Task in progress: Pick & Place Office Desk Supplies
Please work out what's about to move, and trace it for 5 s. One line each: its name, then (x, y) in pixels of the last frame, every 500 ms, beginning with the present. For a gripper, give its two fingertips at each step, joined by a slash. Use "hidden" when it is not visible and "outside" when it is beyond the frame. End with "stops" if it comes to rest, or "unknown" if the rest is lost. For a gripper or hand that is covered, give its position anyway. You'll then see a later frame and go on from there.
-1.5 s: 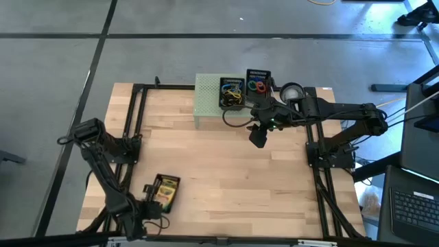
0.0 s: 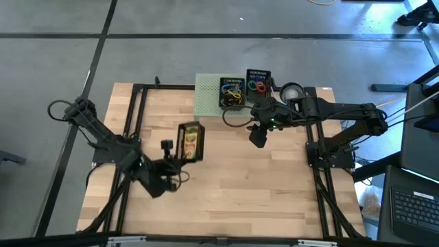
black basket with yellow crayon box: (191, 142) (195, 114) (200, 98) (202, 96) (202, 95) (201, 94) (202, 94) stops
robot's left gripper: (188, 163)/(188, 163) (192, 131)/(192, 131) (200, 115)/(200, 116) (200, 113)/(200, 114) (200, 112)/(200, 112) (200, 112)/(200, 112) (200, 110)/(200, 111) (202, 104)/(203, 109) (194, 98)/(196, 103) (188, 96)/(190, 100) (191, 94)/(192, 98)

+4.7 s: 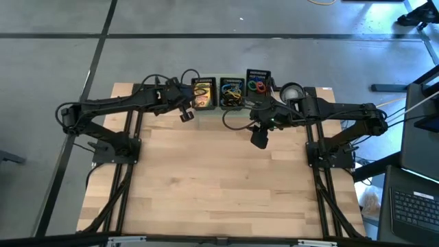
robot's left gripper: (188, 95)/(190, 99) (188, 92)/(190, 96) (179, 105)/(181, 109) (174, 121)/(175, 125) (167, 120)/(168, 123) (170, 124)/(172, 128) (173, 126)/(175, 130) (173, 126)/(175, 129) (173, 126)/(175, 130) (173, 126)/(174, 130) (171, 122)/(172, 125)
robot's right gripper: (247, 129)/(251, 120) (247, 129)/(251, 120) (247, 136)/(247, 126) (249, 150)/(249, 140) (256, 154)/(255, 145) (261, 154)/(260, 145) (262, 152)/(262, 144) (263, 148)/(265, 142) (265, 149)/(267, 143) (265, 149)/(267, 143) (268, 145)/(269, 138)

